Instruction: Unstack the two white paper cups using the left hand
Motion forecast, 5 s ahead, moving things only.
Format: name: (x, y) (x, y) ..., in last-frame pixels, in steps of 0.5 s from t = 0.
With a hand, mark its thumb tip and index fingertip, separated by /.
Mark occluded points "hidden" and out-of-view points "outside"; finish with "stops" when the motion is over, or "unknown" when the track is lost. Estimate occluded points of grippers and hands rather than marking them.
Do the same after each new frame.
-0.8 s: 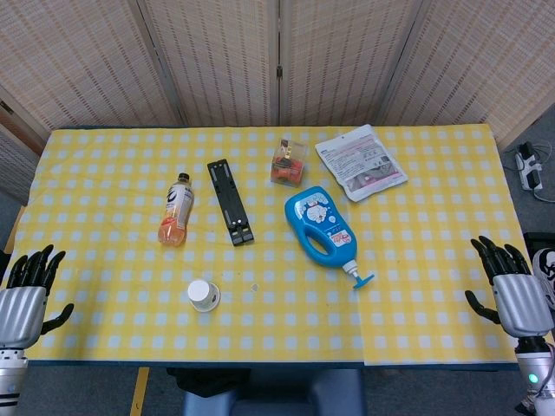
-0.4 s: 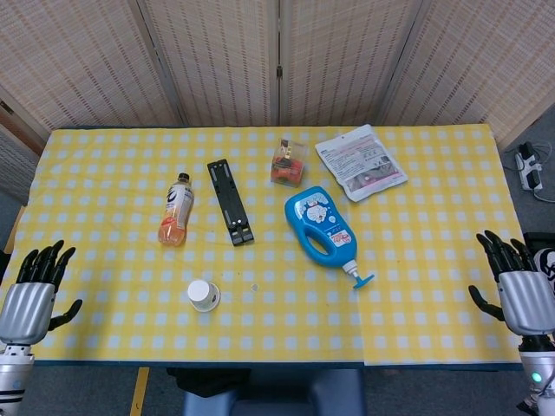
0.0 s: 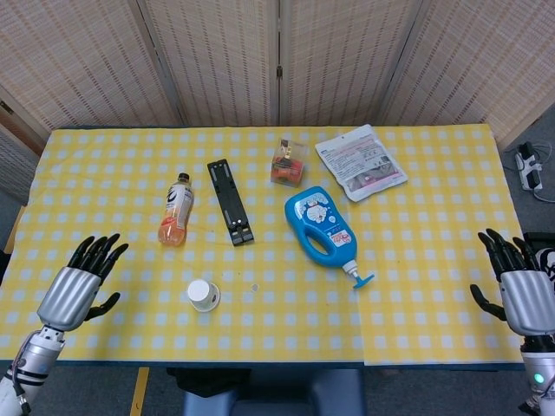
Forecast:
white paper cup: (203, 295) (203, 295) (203, 295) (203, 295) (203, 295) (203, 295) (203, 294) (203, 293) (197, 285) (180, 272) (166, 280)
left robot hand: (119, 294)/(127, 245) (159, 302)/(181, 265) (186, 306)/(213, 276) (189, 304)/(215, 276) (191, 302)/(214, 277) (191, 301)/(212, 279) (192, 300)/(211, 278) (192, 299)/(210, 277) (185, 292)/(203, 271) (165, 281)/(182, 256) (153, 288)/(169, 264)

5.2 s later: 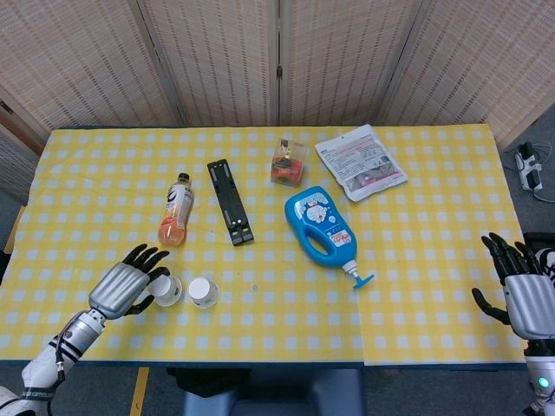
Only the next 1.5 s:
left robot hand: (153, 296)/(169, 273) (161, 300)/(177, 277) (163, 299)/(180, 274) (164, 300)/(183, 272)

